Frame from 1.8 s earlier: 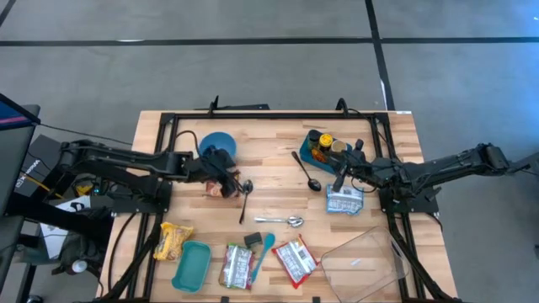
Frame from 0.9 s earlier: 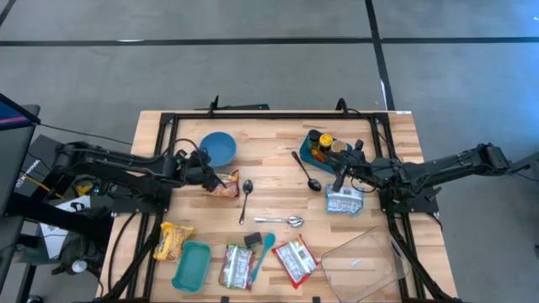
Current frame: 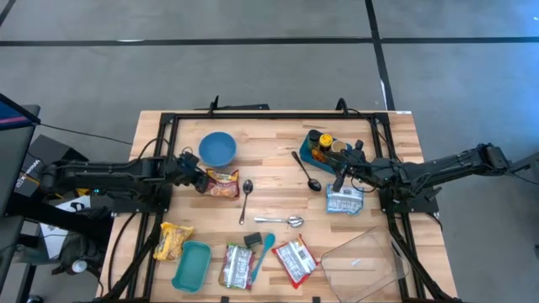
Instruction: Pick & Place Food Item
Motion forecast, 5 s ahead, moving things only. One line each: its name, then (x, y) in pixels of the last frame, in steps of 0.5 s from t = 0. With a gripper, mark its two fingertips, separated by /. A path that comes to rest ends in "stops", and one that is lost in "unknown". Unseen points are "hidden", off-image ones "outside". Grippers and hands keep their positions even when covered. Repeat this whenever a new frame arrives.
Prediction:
orange Maruchan ramen packet: (222, 183) (222, 183) (225, 185) (228, 187) (229, 188) (231, 189) stops
robot's left gripper: (204, 174)/(209, 177) (204, 174)/(209, 177) (210, 176)/(214, 179) (213, 173)/(217, 177) (216, 174)/(220, 177) (219, 174)/(221, 176) (220, 174)/(221, 174) (224, 173)/(224, 173) (223, 173)/(223, 173) (222, 172)/(225, 176) (225, 172)/(228, 177)

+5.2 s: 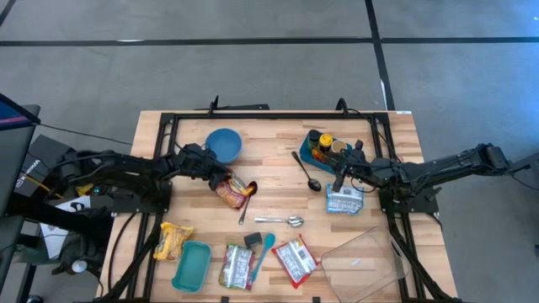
orange Maruchan ramen packet: (235, 189) (236, 190) (237, 190) (237, 190) (237, 189) (237, 189) (238, 182) (238, 172) (240, 173) (242, 176) (252, 183)
robot's left gripper: (228, 172)/(231, 177) (229, 175)/(232, 180) (230, 177)/(231, 178) (232, 176)/(232, 176) (233, 177)/(233, 177) (233, 177)/(233, 177) (232, 173)/(232, 173) (231, 165)/(231, 165) (231, 168)/(231, 168) (234, 170)/(234, 170) (253, 175)/(253, 175)

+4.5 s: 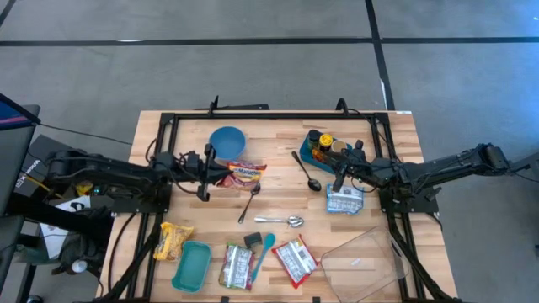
orange Maruchan ramen packet: (242, 176) (252, 183) (261, 189) (271, 196) (270, 198) (270, 197) (271, 194) (273, 192) stops
robot's left gripper: (234, 170)/(234, 170) (253, 175)/(253, 175) (266, 179)/(266, 179) (265, 191)/(265, 191) (265, 191)/(265, 191) (265, 191)/(265, 191) (266, 188)/(266, 188) (266, 186)/(266, 186) stops
robot's right gripper: (323, 156)/(325, 153) (320, 163)/(322, 159) (316, 172)/(317, 168) (303, 186)/(304, 173) (291, 199)/(290, 185) (291, 198)/(290, 183) (291, 199)/(290, 185) (291, 199)/(291, 186) (291, 196)/(291, 188) (291, 190)/(291, 190) (291, 188)/(291, 188)

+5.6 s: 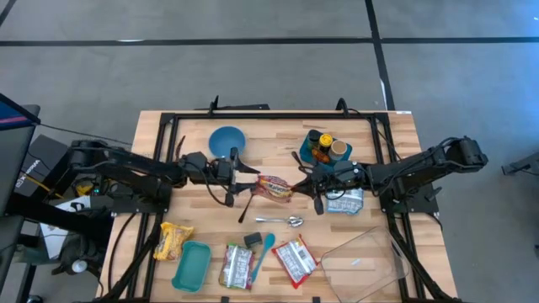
orange Maruchan ramen packet: (273, 189) (283, 191) (289, 197) (294, 205) (318, 214) (344, 222) (366, 228) (379, 234) (384, 237) (390, 241) (386, 243)
robot's right gripper: (291, 188)/(291, 188) (291, 189)/(291, 189) (291, 190)/(291, 190) (296, 203)/(296, 203) (319, 212)/(319, 212) (348, 220)/(348, 220) (374, 227)/(374, 227) (393, 240)/(393, 240) (398, 242)/(398, 242) (399, 241)/(399, 241) (396, 248)/(396, 248)

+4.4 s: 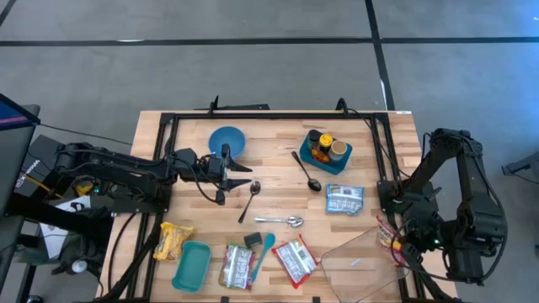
orange Maruchan ramen packet: (391, 241) (387, 242) (383, 244) (379, 244) (379, 245) (380, 247) (379, 254) stops
robot's right gripper: (399, 241)/(399, 241) (397, 247)/(397, 247) (395, 249)/(395, 249) (394, 245)/(394, 245) (394, 250)/(394, 250) (395, 248)/(396, 248) (395, 247)/(398, 244) (383, 240)/(386, 237) (380, 226)/(383, 223) (383, 230)/(386, 227) (383, 231)/(386, 228)

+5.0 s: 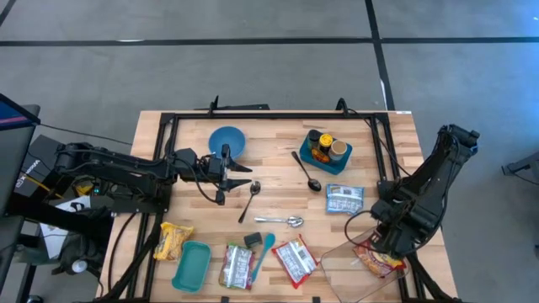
orange Maruchan ramen packet: (378, 257) (378, 256) (379, 256) (379, 256) (379, 256) (379, 256) (379, 256) (378, 255) (371, 249) (368, 243) (367, 245)
clear plastic container: (365, 266) (365, 266) (365, 265) (365, 265) (365, 265) (365, 265) (365, 265) (364, 265) (360, 261) (357, 257) (354, 255)
robot's right gripper: (383, 231)/(386, 228) (382, 234)/(385, 231) (383, 234)/(385, 232) (386, 234)/(388, 232) (389, 233)/(391, 231) (388, 233)/(390, 231) (386, 234)/(388, 232) (383, 231)/(383, 230) (373, 223)/(374, 223) (370, 216)/(370, 216) (373, 220)/(373, 220)

